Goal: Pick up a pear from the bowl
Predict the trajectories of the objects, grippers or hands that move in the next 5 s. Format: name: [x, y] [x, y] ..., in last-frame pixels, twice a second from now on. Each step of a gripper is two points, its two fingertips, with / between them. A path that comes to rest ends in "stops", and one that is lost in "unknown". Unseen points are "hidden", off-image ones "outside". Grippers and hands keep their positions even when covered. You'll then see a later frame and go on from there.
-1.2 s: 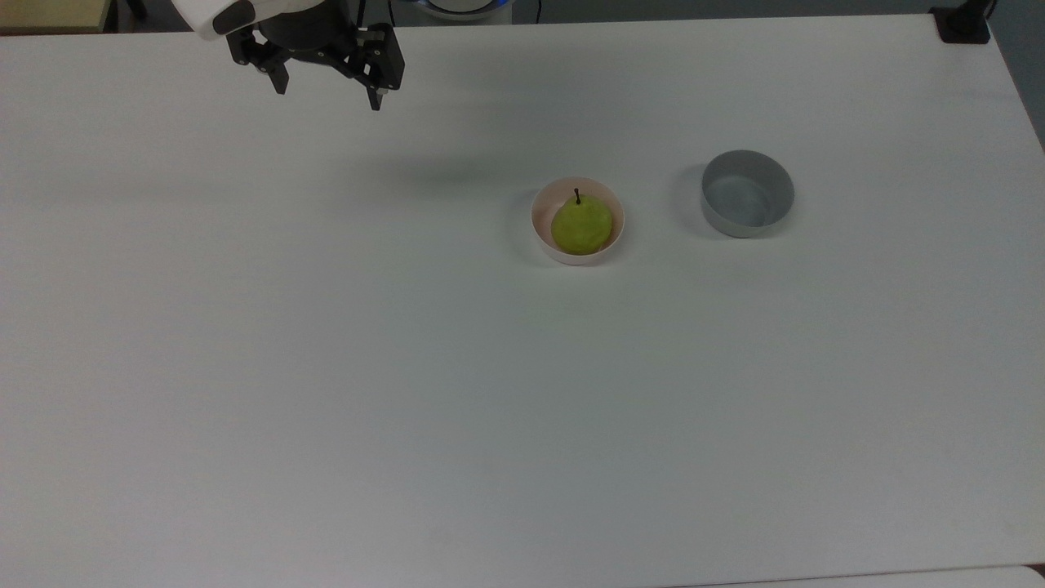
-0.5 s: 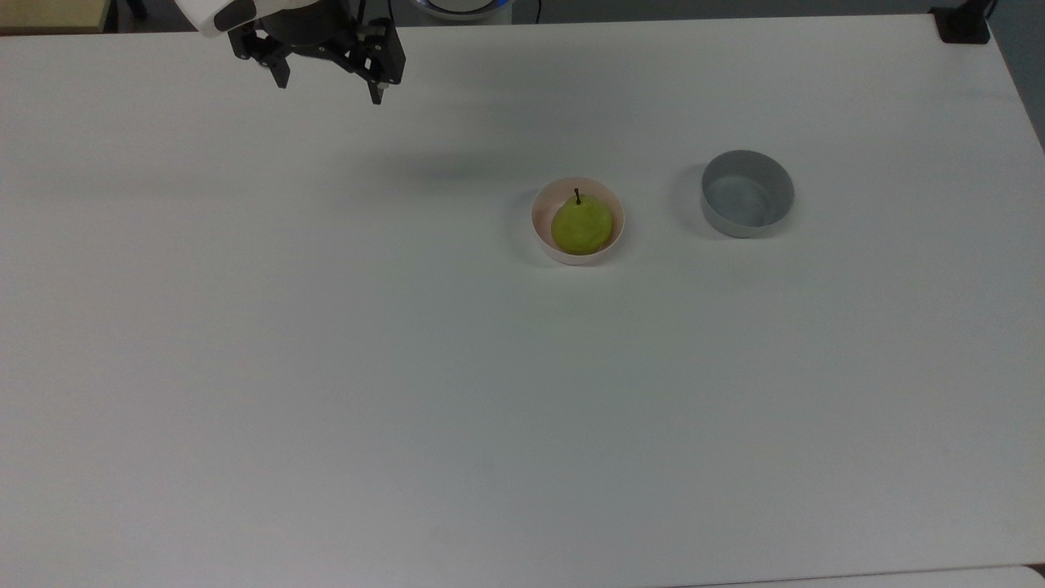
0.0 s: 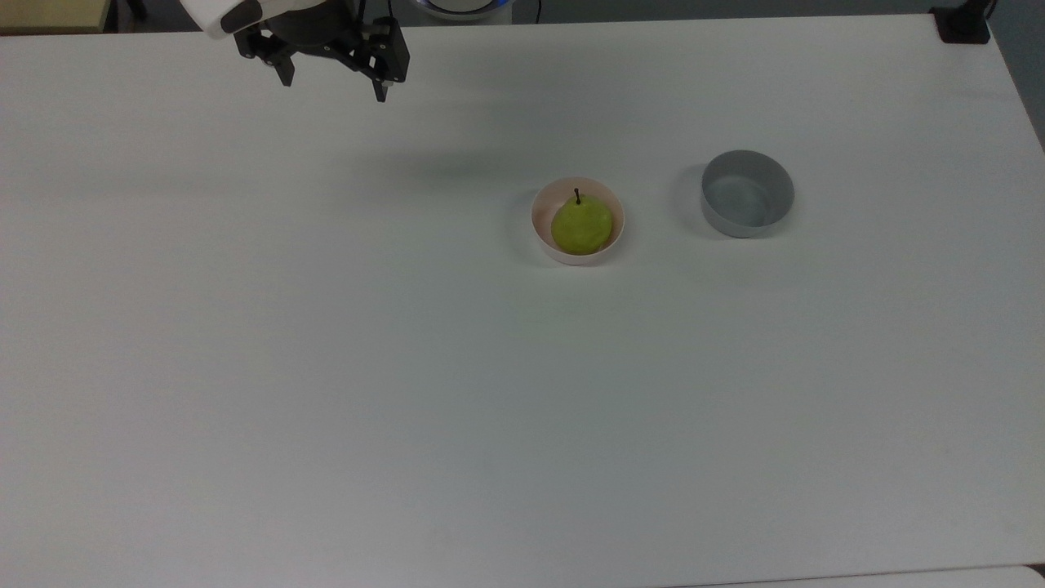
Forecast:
green pear: [583, 224] [583, 224] [583, 224] [583, 224] [583, 224] [578, 224] [577, 224] [576, 220] [547, 199] [464, 201] [360, 224]
gripper: [296, 85]/[381, 99] [368, 94]/[454, 99] [504, 104]/[590, 91] [533, 177]/[608, 167] [543, 208]/[608, 197] [545, 224]/[605, 214] [557, 226]/[605, 217] [557, 225]/[605, 216] [526, 181]/[581, 173] [432, 187]/[490, 183] [331, 215]/[389, 214]

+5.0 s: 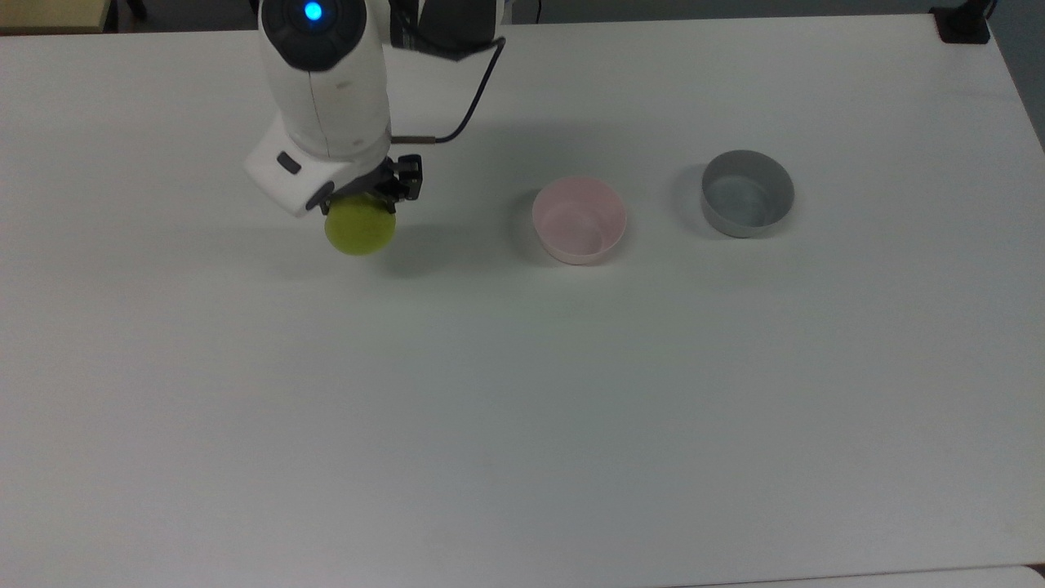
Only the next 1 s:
green pear: [359, 222] [372, 251] [372, 258]
gripper: [331, 213]/[389, 212] [347, 253]/[402, 250] [334, 254]/[405, 250]

